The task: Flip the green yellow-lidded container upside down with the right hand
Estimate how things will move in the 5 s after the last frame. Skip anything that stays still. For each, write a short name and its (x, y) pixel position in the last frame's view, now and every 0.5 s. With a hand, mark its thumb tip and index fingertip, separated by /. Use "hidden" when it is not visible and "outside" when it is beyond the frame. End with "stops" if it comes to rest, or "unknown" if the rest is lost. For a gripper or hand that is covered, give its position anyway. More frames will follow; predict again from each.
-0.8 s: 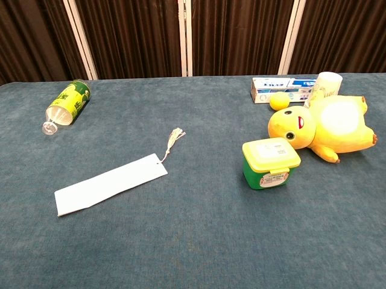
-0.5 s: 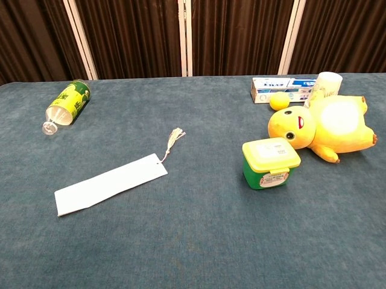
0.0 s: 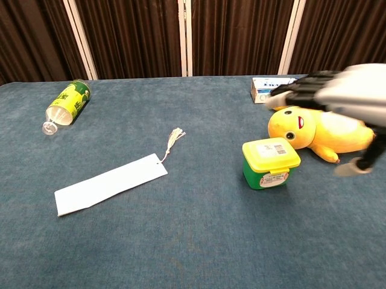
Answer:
green container with yellow lid: (270, 163) (270, 163) (271, 158) (261, 154) (261, 160) (274, 183) (301, 200) (301, 200) (301, 200) (300, 197) (297, 186)
right robot hand: (336, 171)/(267, 104) (275, 181)/(207, 142) (274, 175)/(231, 152) (262, 170)/(232, 147) (263, 175)/(236, 146) (279, 197)/(241, 151) (308, 218)/(250, 148) (325, 213)/(249, 150) (318, 229)/(233, 186) (292, 226)/(235, 203) (280, 212)/(239, 191)

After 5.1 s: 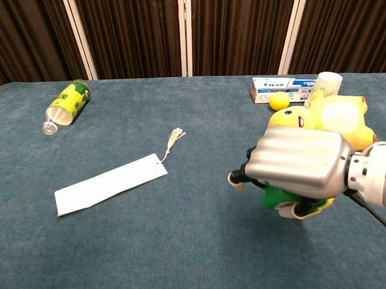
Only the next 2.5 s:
green container with yellow lid: (297, 184) (272, 187) (259, 184) (264, 183) (277, 187) (289, 199)
right robot hand: (278, 210)/(239, 190) (246, 198)/(218, 165) (239, 192)/(214, 161) (275, 197)/(235, 165) (318, 203)/(270, 171) (368, 186)/(303, 123)

